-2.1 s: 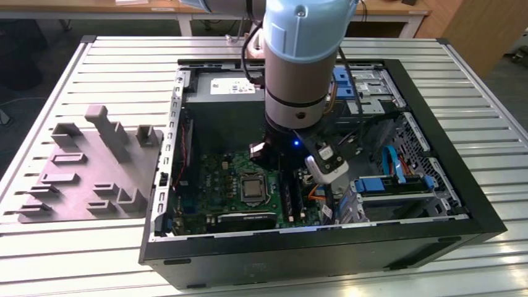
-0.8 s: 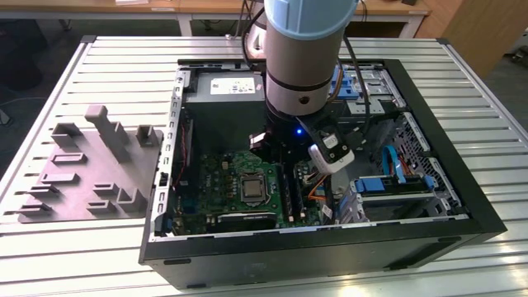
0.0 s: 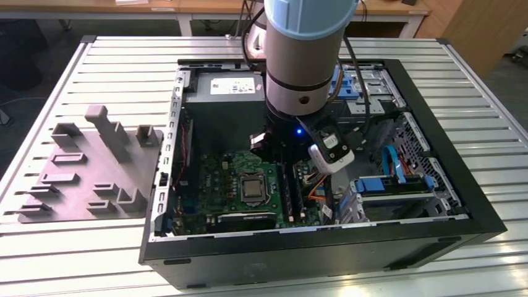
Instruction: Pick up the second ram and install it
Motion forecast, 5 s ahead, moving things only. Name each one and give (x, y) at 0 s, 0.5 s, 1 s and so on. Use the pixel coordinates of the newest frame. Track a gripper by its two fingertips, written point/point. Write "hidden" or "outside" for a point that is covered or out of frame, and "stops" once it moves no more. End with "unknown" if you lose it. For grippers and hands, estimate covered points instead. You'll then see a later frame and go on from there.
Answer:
gripper: (290, 174)/(290, 174) (290, 174)/(290, 174) (290, 174)/(290, 174) (290, 173)/(290, 173) (289, 169)/(289, 169) (288, 164)/(288, 164) (288, 160)/(287, 160) (287, 156)/(287, 156) stops

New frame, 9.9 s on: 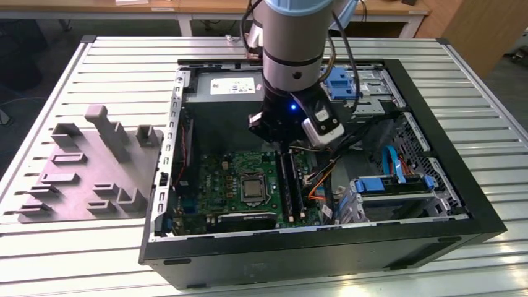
gripper: (286, 153)/(286, 153) (288, 161)/(287, 161) (289, 170)/(289, 170) (290, 177)/(290, 177) (291, 180)/(291, 180) (291, 183)/(291, 183) (291, 183)/(291, 183) (291, 188)/(291, 188) (293, 193)/(292, 193) stops

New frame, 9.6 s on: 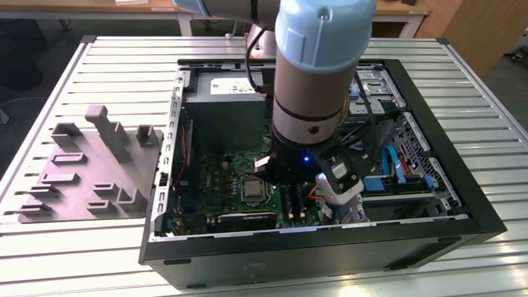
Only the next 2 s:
gripper: (294, 196)/(293, 196) (295, 190)/(295, 190) (295, 190)/(295, 190) (294, 184)/(294, 184) (292, 173)/(292, 173)

